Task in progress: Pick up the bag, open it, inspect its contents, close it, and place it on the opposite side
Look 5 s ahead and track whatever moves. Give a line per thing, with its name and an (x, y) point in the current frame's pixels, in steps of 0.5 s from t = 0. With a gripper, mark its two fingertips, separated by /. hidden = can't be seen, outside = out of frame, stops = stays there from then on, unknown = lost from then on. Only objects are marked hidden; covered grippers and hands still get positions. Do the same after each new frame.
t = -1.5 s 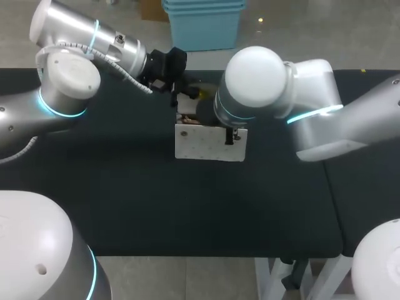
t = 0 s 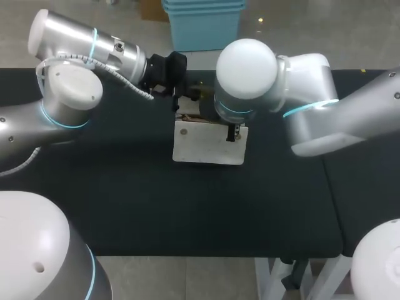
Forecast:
white handbag: (209, 126) (211, 123) (212, 119) (211, 118) (207, 118) (207, 118) (206, 119) stops
left gripper: (210, 89)/(209, 94) (210, 86)/(209, 92) (211, 82)/(209, 89) (210, 80)/(208, 87) (207, 81)/(205, 88) (204, 83)/(203, 91) (203, 84)/(201, 92) stops
right gripper: (225, 126)/(225, 122) (226, 124)/(226, 121) (227, 123)/(227, 119) (227, 122)/(227, 119) (225, 125)/(225, 121) (222, 126)/(222, 123) (218, 128)/(218, 124) (215, 132)/(215, 127) (214, 138)/(214, 132) stops

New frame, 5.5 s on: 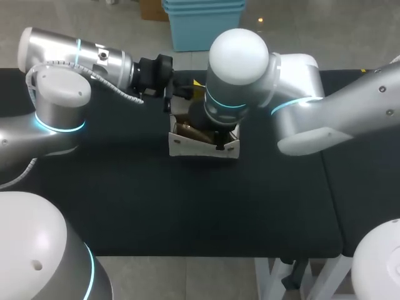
white handbag: (204, 121) (206, 120) (206, 122) (204, 128) (202, 134) (201, 136) (200, 134) (198, 134) stops
left gripper: (202, 86)/(201, 94) (204, 84)/(202, 92) (205, 88)/(204, 95) (205, 98)/(204, 105) (203, 104)/(203, 111) (202, 106)/(202, 113) (200, 103)/(201, 110) (198, 103)/(198, 110) (198, 104)/(198, 111) (198, 108)/(197, 114) (198, 112)/(197, 117)
right gripper: (214, 139)/(214, 133) (217, 131)/(217, 126) (219, 124)/(219, 120) (220, 125)/(220, 121) (219, 129)/(219, 125) (217, 130)/(217, 126) (216, 130)/(216, 126) (211, 139)/(211, 134) (212, 141)/(212, 136) (214, 142)/(215, 136) (216, 143)/(217, 137)

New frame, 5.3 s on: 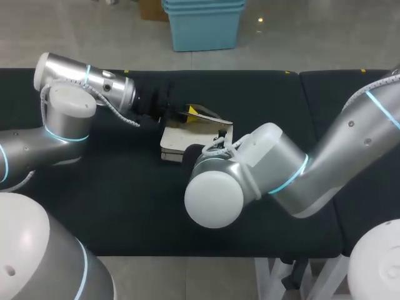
left gripper: (198, 114)/(197, 119) (196, 115)/(195, 120) (195, 117)/(193, 121) (193, 118)/(191, 122) (194, 131)/(193, 135) (193, 133)/(191, 137) (192, 133)/(191, 137) (194, 132)/(192, 136) (194, 125)/(191, 137) (189, 113)/(183, 137) (182, 104)/(177, 133)

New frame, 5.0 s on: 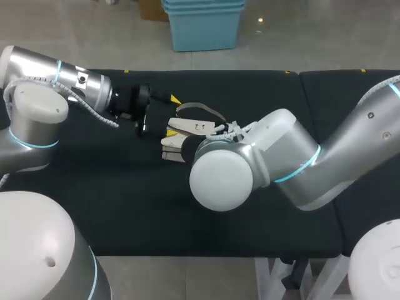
left gripper: (182, 104)/(177, 133) (173, 106)/(173, 129) (161, 104)/(163, 122) (164, 103)/(171, 121) (171, 111)/(161, 120) (175, 116)/(156, 123) (174, 117)/(156, 130) (176, 116)/(158, 134) (181, 115)/(165, 132) (182, 118)/(167, 132) (179, 123)/(168, 132)
right gripper: (218, 150)/(221, 129) (221, 143)/(221, 115) (229, 134)/(215, 103) (229, 131)/(223, 103) (231, 123)/(243, 108) (230, 118)/(252, 116) (224, 117)/(245, 127) (220, 118)/(240, 137) (219, 123)/(237, 146) (216, 126)/(231, 146) (219, 132)/(229, 143)

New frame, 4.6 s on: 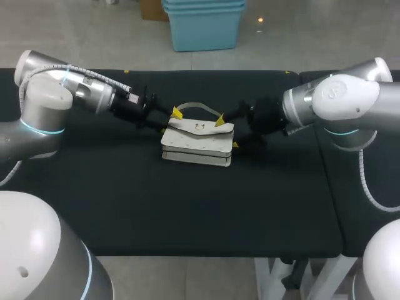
left gripper: (182, 119)/(168, 133) (178, 124)/(169, 132) (177, 126)/(170, 131) (179, 126)/(171, 131) (180, 126)/(172, 131) (180, 126)/(171, 131) (178, 126)/(170, 131) stops
right gripper: (215, 126)/(230, 146) (220, 133)/(229, 144) (222, 134)/(230, 144) (222, 124)/(233, 145) (223, 121)/(235, 145) (224, 123)/(233, 140) (223, 129)/(230, 139) (221, 130)/(228, 142) (221, 129)/(228, 138) (220, 126)/(228, 138) (220, 130)/(227, 140)

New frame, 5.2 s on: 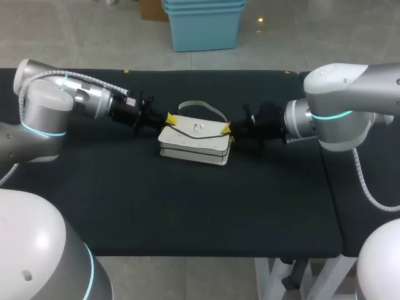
white handbag: (195, 137) (196, 137) (196, 137) (196, 137) (196, 137) (196, 135) (203, 133) (232, 121) (269, 111) (290, 103) (307, 95)
left gripper: (176, 124)/(168, 130) (176, 113)/(162, 133) (160, 108)/(144, 128) (149, 110)/(127, 127) (146, 115)/(124, 130) (147, 120)/(123, 131) (148, 119)/(123, 129) (135, 115)/(110, 119) (124, 109)/(100, 109) (118, 105)/(94, 105) (114, 102)/(88, 102)
right gripper: (221, 133)/(226, 140) (221, 121)/(232, 142) (225, 126)/(240, 145) (222, 141)/(233, 151) (219, 143)/(229, 151) (223, 142)/(229, 144) (231, 138)/(237, 140) (259, 127)/(265, 128) (297, 115)/(302, 115) (317, 106)/(323, 106) (333, 98)/(339, 98)

